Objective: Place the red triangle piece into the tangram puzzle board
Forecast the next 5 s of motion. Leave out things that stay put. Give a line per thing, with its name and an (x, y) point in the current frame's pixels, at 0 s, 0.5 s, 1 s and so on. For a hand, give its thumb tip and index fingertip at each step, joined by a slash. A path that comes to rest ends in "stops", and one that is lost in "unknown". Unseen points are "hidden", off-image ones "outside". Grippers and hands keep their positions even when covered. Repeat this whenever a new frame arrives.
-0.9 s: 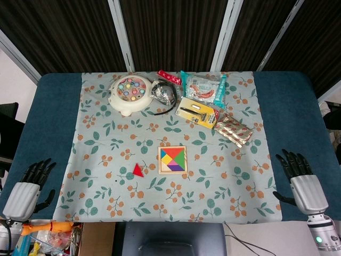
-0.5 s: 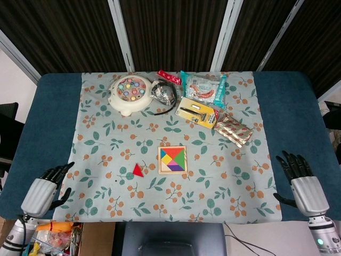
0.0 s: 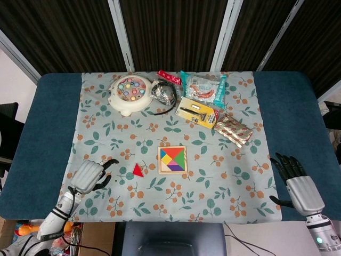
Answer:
red triangle piece: (138, 171) (138, 171) (138, 171) (138, 172) (138, 172) (138, 171) (143, 167) (154, 165) (162, 167) (166, 167) (167, 167)
left robot hand: (110, 175)/(118, 162) (130, 178)/(139, 164) (133, 177)/(140, 165) (135, 177)/(143, 167) (136, 175)/(142, 168) (136, 175)/(141, 167) (142, 172)/(145, 163) (153, 170)/(156, 161) (161, 171)/(164, 162) (165, 171)/(167, 162) (167, 171)/(169, 161)
right robot hand: (270, 197)/(270, 158) (268, 198)/(268, 159) (268, 199)/(268, 161) (269, 200)/(268, 161) (269, 201)/(269, 162) (269, 202)/(268, 162) (268, 203)/(266, 164) (268, 204)/(266, 164) (269, 205)/(267, 165) (273, 204)/(272, 164) (275, 204)/(275, 163)

